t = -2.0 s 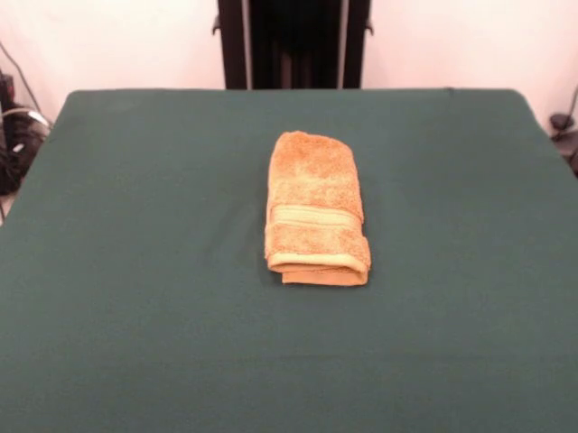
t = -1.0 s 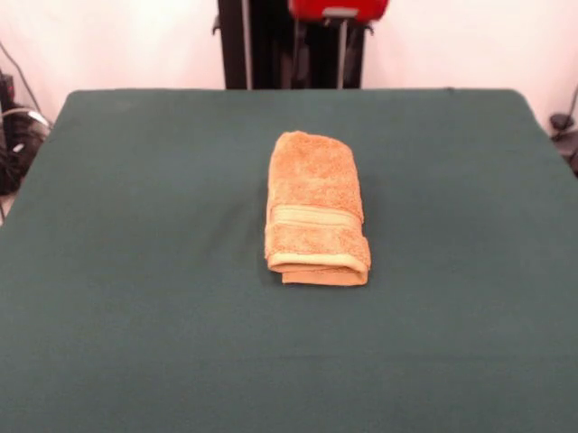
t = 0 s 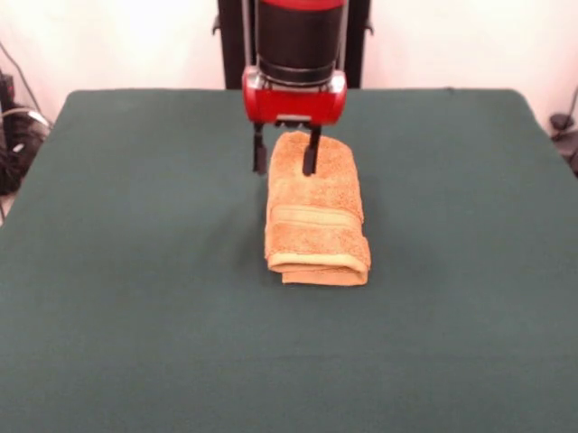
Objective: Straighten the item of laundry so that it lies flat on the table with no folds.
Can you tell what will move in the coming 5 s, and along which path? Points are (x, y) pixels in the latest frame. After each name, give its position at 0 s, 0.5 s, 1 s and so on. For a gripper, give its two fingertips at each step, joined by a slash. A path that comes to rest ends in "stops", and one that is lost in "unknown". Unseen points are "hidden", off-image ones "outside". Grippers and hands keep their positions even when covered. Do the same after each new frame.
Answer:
gripper: (308, 174)/(273, 172) (288, 216)/(250, 214) (299, 271)/(259, 271) (328, 307)/(288, 311) (324, 291)/(288, 294) (295, 241)/(259, 238) (265, 239)/(230, 226) (262, 252)/(228, 233) (269, 263)/(235, 243) (279, 279)/(245, 258) (290, 285)/(257, 265)

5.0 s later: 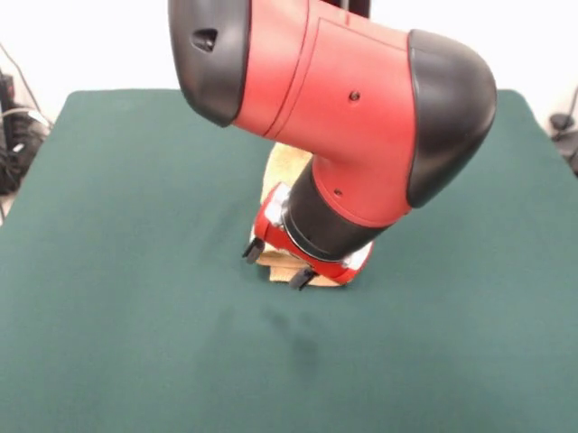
gripper: (290, 285)/(257, 265) (303, 284)/(272, 265) (307, 266)/(278, 248) (296, 252)/(268, 233) (292, 256)/(265, 237) (284, 248)/(257, 228) (292, 237)/(266, 217) (288, 234)/(262, 215) (279, 236)/(257, 220) (268, 229)/(268, 229) (282, 215)/(282, 215)

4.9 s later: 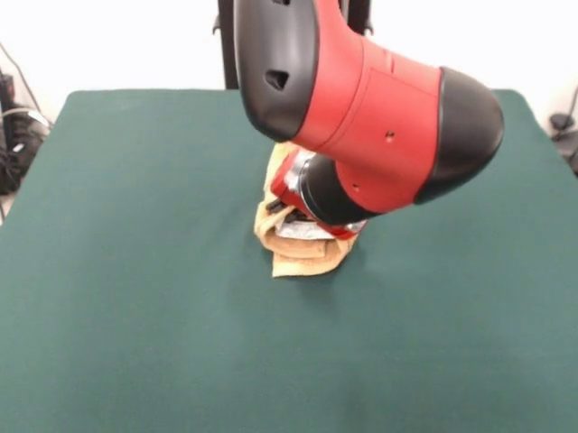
orange towel: (310, 202) (328, 197) (372, 198) (399, 193) (399, 194) (357, 226) (310, 234) (308, 236) (329, 247) (318, 240) (301, 216)
gripper: (279, 217)/(279, 217) (330, 186)/(330, 186) (382, 162)/(382, 162) (407, 141)/(407, 141) (398, 139)/(398, 139) (320, 196)/(320, 196) (256, 194)/(256, 194) (282, 195)/(282, 195) (350, 209)/(350, 209) (316, 199)/(316, 199) (261, 167)/(261, 167)

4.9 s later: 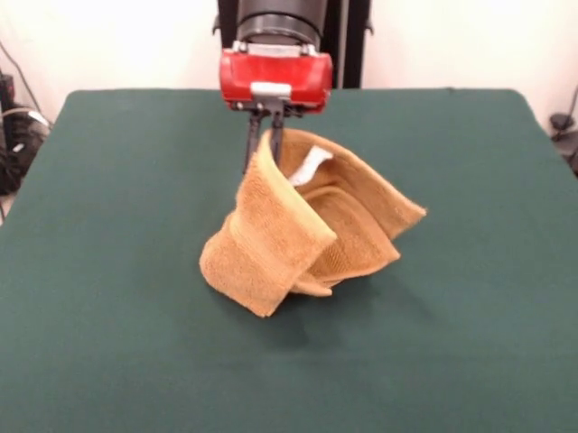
orange towel: (302, 222) (301, 195) (310, 192) (322, 171) (308, 149) (306, 136) (304, 127) (289, 119) (277, 111) (277, 106) (230, 102)
gripper: (267, 176)/(267, 176) (265, 142)/(265, 142) (290, 131)/(290, 131) (306, 105)/(306, 105) (279, 77)/(279, 77) (280, 61)/(280, 61) (282, 52)/(282, 52) (251, 46)/(251, 46) (243, 46)/(243, 46) (254, 44)/(254, 44) (181, 44)/(181, 44)

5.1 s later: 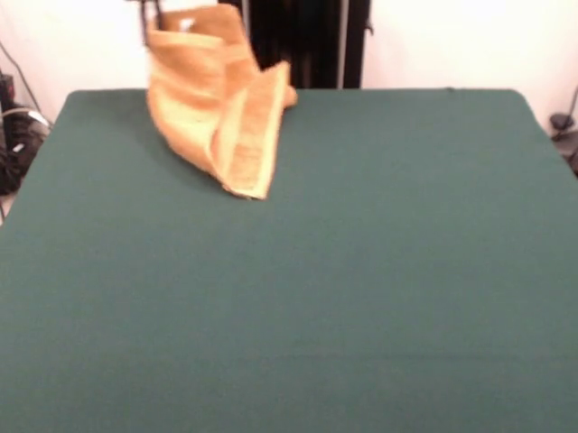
orange towel: (219, 101) (202, 113) (191, 121) stops
gripper: (158, 44)/(158, 44) (110, 35)/(82, 34) (91, 39)/(60, 40) (86, 39)/(52, 37) (161, 89)/(130, 88) (260, 112)/(232, 112) (234, 104)/(207, 103) (219, 108)/(193, 106) stops

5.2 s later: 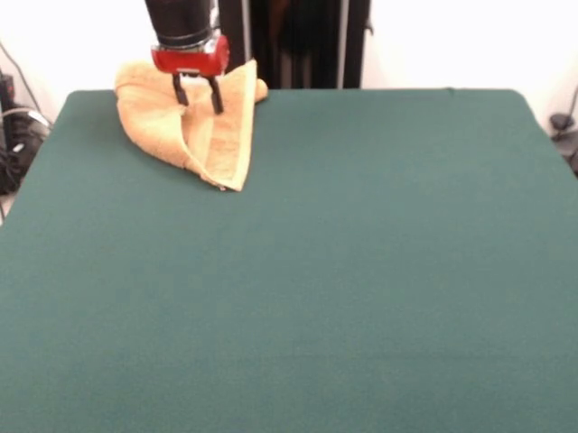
gripper: (218, 110)/(193, 108) (225, 106)/(199, 104) (229, 104)/(201, 102) (222, 118)/(194, 115) (240, 139)/(212, 138) (245, 146)/(218, 146) (242, 145)/(217, 147) (237, 139)/(216, 146) (241, 141)/(219, 147) stops

